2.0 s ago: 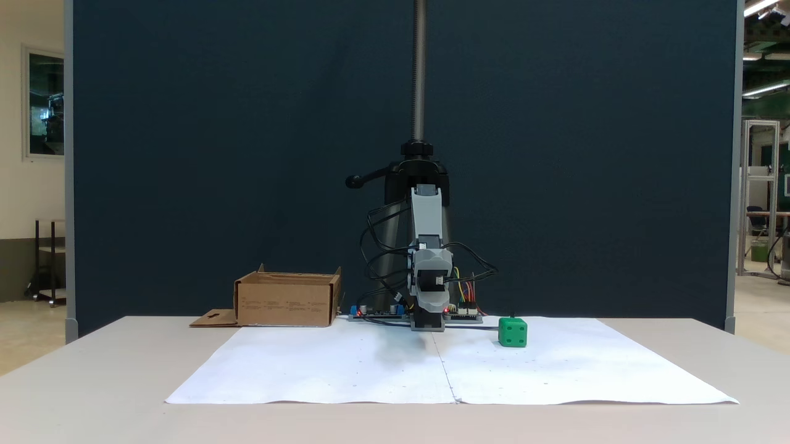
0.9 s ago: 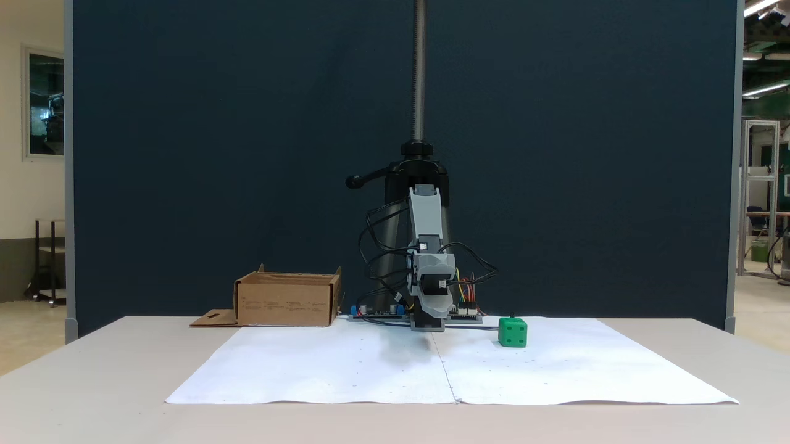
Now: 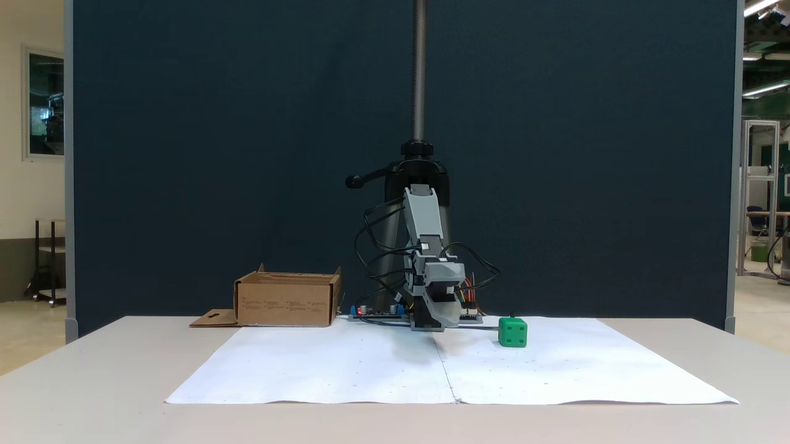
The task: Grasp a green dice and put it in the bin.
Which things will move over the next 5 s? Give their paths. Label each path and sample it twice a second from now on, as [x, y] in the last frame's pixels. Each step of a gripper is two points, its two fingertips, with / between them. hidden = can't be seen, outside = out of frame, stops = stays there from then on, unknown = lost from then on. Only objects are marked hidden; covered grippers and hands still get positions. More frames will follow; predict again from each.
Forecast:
gripper: [461, 281]/[458, 317] [474, 290]/[466, 319] [475, 295]/[468, 308] [474, 279]/[469, 284] [482, 280]/[478, 280] [490, 283]/[483, 282] [498, 293]/[487, 289] [504, 292]/[490, 288] [498, 298]/[488, 293] [501, 307]/[495, 305] [506, 311]/[500, 309]

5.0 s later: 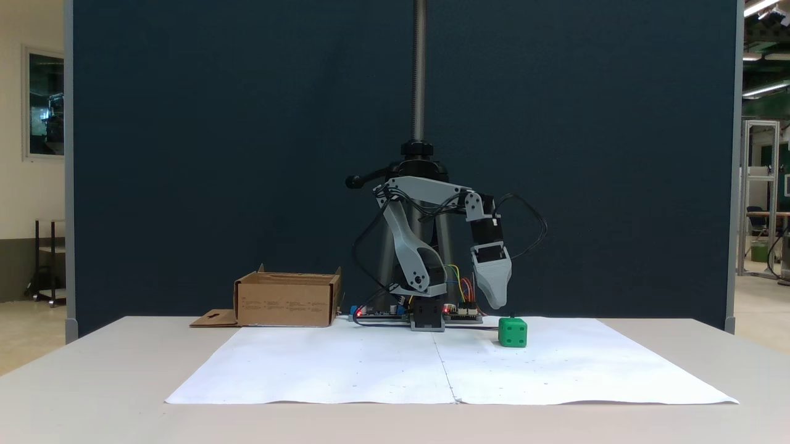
green dice: [512, 332] [512, 332] [512, 332] [512, 332] [512, 332] [512, 332] [512, 332] [512, 332] [512, 332] [495, 319] [465, 298]
gripper: [506, 311]/[500, 309] [494, 324]/[488, 320] [511, 331]/[503, 325] [514, 341]/[506, 333] [516, 344]/[508, 335] [514, 347]/[506, 339] [515, 349]/[508, 342] [515, 349]/[509, 343] [514, 350]/[509, 344] [513, 349]/[509, 345] [473, 312]/[479, 315]

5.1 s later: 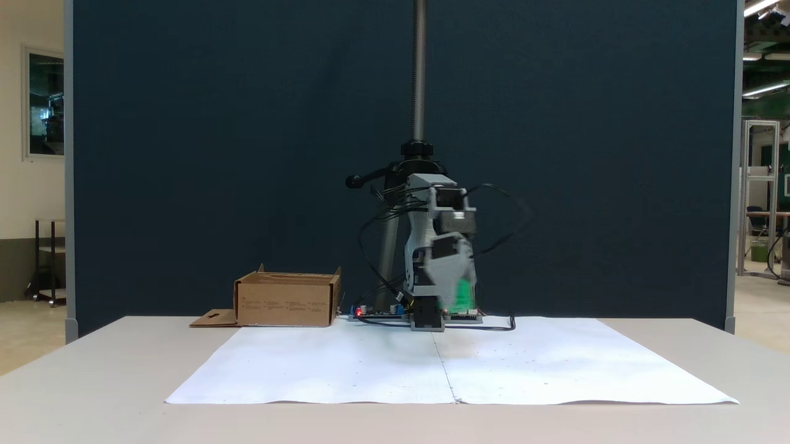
green dice: [459, 294] [375, 269] [324, 250] [281, 232] hidden hidden hidden hidden hidden hidden hidden
gripper: [455, 305]/[463, 310] [358, 267]/[370, 278] [287, 224]/[301, 238] [263, 234]/[275, 246] [262, 259]/[274, 268] [274, 271]/[288, 278] [250, 256]/[281, 271] [288, 198]/[314, 228] [423, 212]/[425, 248] [462, 254]/[458, 289] [443, 279]/[442, 315]

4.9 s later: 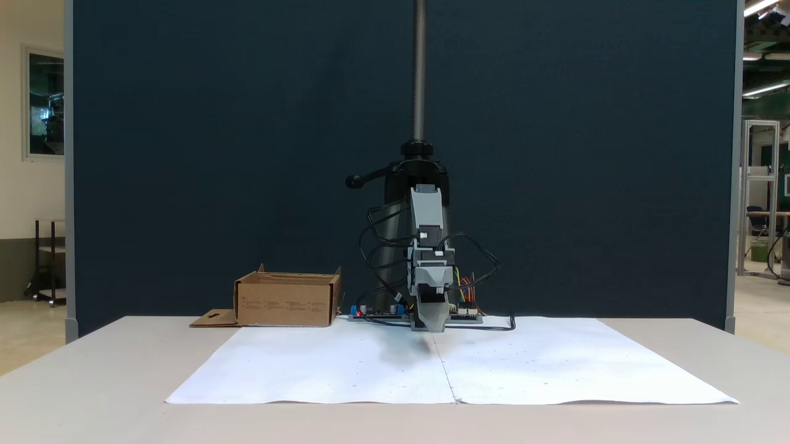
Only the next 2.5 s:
gripper: [444, 285]/[443, 318] [441, 258]/[441, 298] [440, 215]/[441, 255] stops

